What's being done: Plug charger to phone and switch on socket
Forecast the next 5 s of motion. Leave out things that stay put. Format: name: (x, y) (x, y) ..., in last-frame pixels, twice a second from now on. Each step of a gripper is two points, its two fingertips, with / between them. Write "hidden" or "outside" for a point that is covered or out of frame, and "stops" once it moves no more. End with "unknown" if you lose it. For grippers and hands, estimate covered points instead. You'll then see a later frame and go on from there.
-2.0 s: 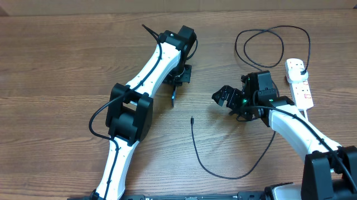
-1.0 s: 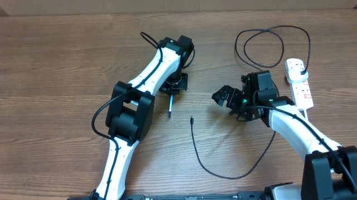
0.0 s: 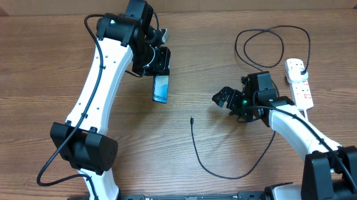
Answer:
Galaxy smartphone: (162, 81) (172, 88) (176, 97) (171, 91) (159, 87) (155, 86) (158, 88) (159, 88) (155, 85) stops
robot's left gripper: (167, 73)/(168, 73) (182, 85)/(182, 85) (188, 99)/(188, 99) (165, 80)/(165, 80) (159, 80)/(159, 79) (161, 81)/(161, 81) (163, 83)/(163, 83) (163, 81)/(163, 81) (159, 80)/(159, 79) stops
robot's right gripper: (215, 99)/(234, 109) (215, 99)/(234, 109) (213, 101)/(233, 111) (199, 116)/(220, 119) (196, 122)/(212, 122) (197, 126)/(208, 125) (194, 120)/(207, 118) (194, 119)/(205, 117) (188, 118)/(199, 115) (190, 126)/(200, 124) (209, 129)/(218, 128)

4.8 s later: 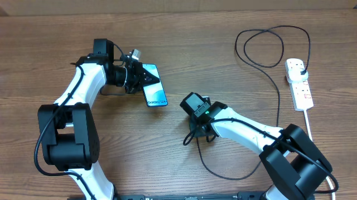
robot's left gripper: (158, 81)/(159, 81) (158, 81)/(158, 81) (158, 82)/(158, 81) (157, 83)/(158, 82) (157, 83)/(158, 83) (157, 83)/(158, 83) (157, 83)/(158, 83) (157, 83)/(158, 83) (158, 83)/(159, 83) (159, 82)/(159, 82) (165, 76)/(165, 76)
robot's right gripper: (200, 130)/(210, 128) (208, 126)/(217, 126) (208, 125)/(212, 125) (208, 123)/(211, 123) (209, 123)/(209, 123) (209, 124)/(212, 124) (210, 125)/(213, 125) (211, 125)/(211, 125) (211, 125)/(211, 125) (211, 125)/(211, 125) (196, 126)/(196, 126)

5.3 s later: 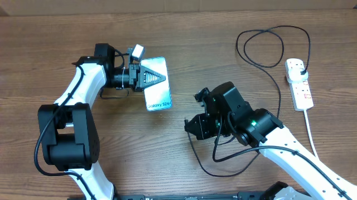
Galaxy smartphone: (156, 84) (156, 85) (156, 85) (156, 86) (156, 87) (157, 88) (160, 89) (164, 83) (175, 74) (177, 76) (180, 79)
robot's left gripper: (165, 78)/(165, 77) (165, 78)/(165, 78) (165, 78)/(165, 78) (165, 80)/(165, 79) (165, 80)/(165, 80) (167, 82)/(167, 82) (168, 83)/(168, 83) (168, 73)/(168, 73) (187, 71)/(187, 71) (187, 71)/(187, 71) (190, 74)/(190, 74)
robot's right gripper: (187, 128)/(187, 128) (182, 131)/(182, 131) (182, 131)/(182, 131) (182, 131)/(182, 131) (182, 131)/(182, 131) (182, 131)/(182, 131) (177, 128)/(177, 128) (176, 129)/(176, 129) (178, 132)/(178, 132) stops

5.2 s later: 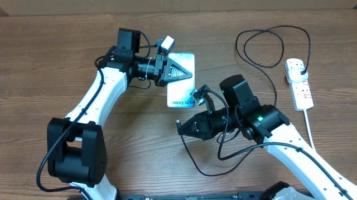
Galaxy smartphone: (181, 80) (184, 82) (185, 82) (185, 82) (185, 82) (185, 80) (178, 75) (171, 68) (167, 66) (167, 63) (168, 61)
robot's left gripper: (192, 75)/(192, 75) (195, 77)/(195, 77) (195, 77)/(195, 77) (195, 77)/(195, 77) (195, 77)/(195, 77) (195, 76)/(195, 76) (183, 68)/(183, 68) (180, 60)/(180, 60) (178, 59)/(178, 59) (179, 57)/(179, 57) (179, 55)/(179, 55)
robot's right gripper: (181, 131)/(181, 131) (181, 131)/(181, 131) (181, 131)/(181, 131) (181, 131)/(181, 131) (181, 131)/(181, 131) (181, 129)/(181, 129) (179, 117)/(179, 117) (173, 111)/(173, 111) (173, 110)/(173, 110) (175, 115)/(175, 115) (175, 115)/(175, 115)

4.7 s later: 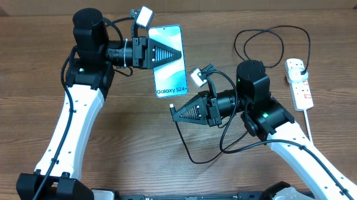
Galaxy smartphone: (168, 61) (168, 62) (168, 62) (168, 62) (168, 61) (169, 61) (169, 62) (169, 62) (170, 64) (170, 64) (174, 70)
robot's left gripper: (179, 54)/(179, 54) (179, 55)/(179, 55) (179, 56)/(179, 56) (179, 55)/(179, 55) (179, 53)/(179, 53) (180, 55)/(180, 55) (180, 55)/(180, 55) (180, 55)/(180, 55) (182, 57)/(182, 57) (182, 58)/(182, 58) (187, 66)/(187, 66)
robot's right gripper: (175, 116)/(175, 116) (174, 113)/(174, 113) (176, 109)/(176, 109) (176, 109)/(176, 109) (176, 109)/(176, 109) (176, 109)/(176, 109) (176, 108)/(176, 108) (175, 106)/(175, 106) (175, 106)/(175, 106) (175, 105)/(175, 105) (178, 95)/(179, 90)

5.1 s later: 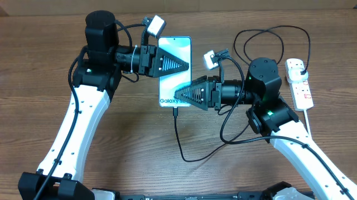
Galaxy smartphone: (175, 72) (176, 71) (177, 72) (179, 76) (195, 81) (199, 86) (200, 91) (202, 93) (204, 92) (204, 91) (202, 89)
black charger cable: (247, 84) (247, 84) (247, 84) (247, 86) (252, 87) (254, 89) stops
robot's left gripper: (187, 66)/(187, 66) (188, 66)/(188, 67) (189, 65)/(187, 68) (183, 59)/(186, 64) (146, 83)/(168, 76) (133, 84)/(158, 76) stops
robot's right gripper: (178, 94)/(179, 89) (178, 93)/(179, 92) (178, 92)/(178, 92) (180, 94)/(180, 94) (196, 97)/(196, 97) (196, 102)/(196, 102) (197, 104)/(197, 104) (201, 106)/(201, 106) (202, 105)/(202, 105) (201, 103)/(201, 103) (199, 103)/(200, 103)

